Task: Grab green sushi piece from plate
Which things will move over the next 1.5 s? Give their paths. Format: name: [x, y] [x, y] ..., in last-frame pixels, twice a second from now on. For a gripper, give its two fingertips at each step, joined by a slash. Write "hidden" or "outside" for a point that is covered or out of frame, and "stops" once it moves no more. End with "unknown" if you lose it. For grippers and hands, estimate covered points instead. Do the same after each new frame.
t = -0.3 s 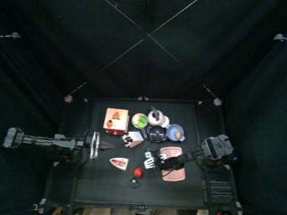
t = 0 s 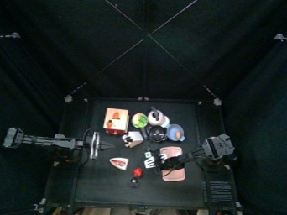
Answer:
white slotted spatula: [154, 162] [164, 165] [169, 168] [168, 168]
robot's right gripper: [145, 160]/[153, 156] [158, 166]/[167, 164] [163, 168]/[172, 165] [161, 168]/[170, 166]

